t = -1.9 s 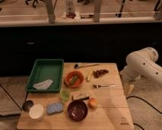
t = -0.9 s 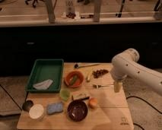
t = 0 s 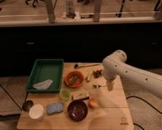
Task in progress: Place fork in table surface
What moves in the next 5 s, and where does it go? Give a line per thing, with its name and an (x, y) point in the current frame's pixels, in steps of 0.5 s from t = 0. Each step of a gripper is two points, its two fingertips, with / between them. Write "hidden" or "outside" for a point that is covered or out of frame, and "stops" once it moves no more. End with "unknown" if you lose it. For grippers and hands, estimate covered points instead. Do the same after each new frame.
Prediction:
metal fork: (103, 86) (103, 86) (103, 86) (103, 86) (103, 86) (103, 86) (103, 86) (103, 86) (103, 86) (104, 86) (107, 85)
robot's right gripper: (109, 90)/(102, 74) (107, 89)/(99, 75) (106, 90)/(98, 76) (106, 90)/(97, 77) (106, 91)/(96, 78) (105, 91)/(96, 79) (106, 92)/(96, 80) (106, 93)/(97, 81) (105, 92)/(100, 86) (103, 89)/(102, 88) (105, 87)/(104, 86)

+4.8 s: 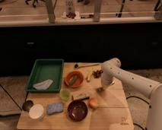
metal fork: (106, 87) (109, 83) (113, 81) (116, 81) (116, 82) (117, 82) (117, 84) (117, 85) (117, 86) stops
robot's right gripper: (104, 88)/(103, 87) (107, 86)/(106, 85) (110, 84)/(109, 83) (113, 85)/(112, 83) (114, 85)/(113, 84) (114, 86)/(113, 85) (114, 88)/(112, 87) (114, 90)/(112, 89) (114, 91)/(112, 90) (114, 91)/(112, 90) (114, 92)/(112, 91)

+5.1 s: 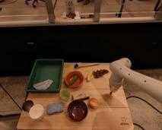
metal fork: (116, 87) (116, 87) (116, 88) (116, 88) (115, 88) (115, 89) (115, 89) (115, 89) stops
robot's right gripper: (114, 92)/(112, 91) (113, 93)/(112, 92) (113, 93)/(111, 92) (113, 94)/(111, 93) (112, 94)/(111, 94) (112, 95)/(111, 94) (112, 95)/(110, 94) (112, 95)/(110, 95) (113, 96)/(109, 95) stops

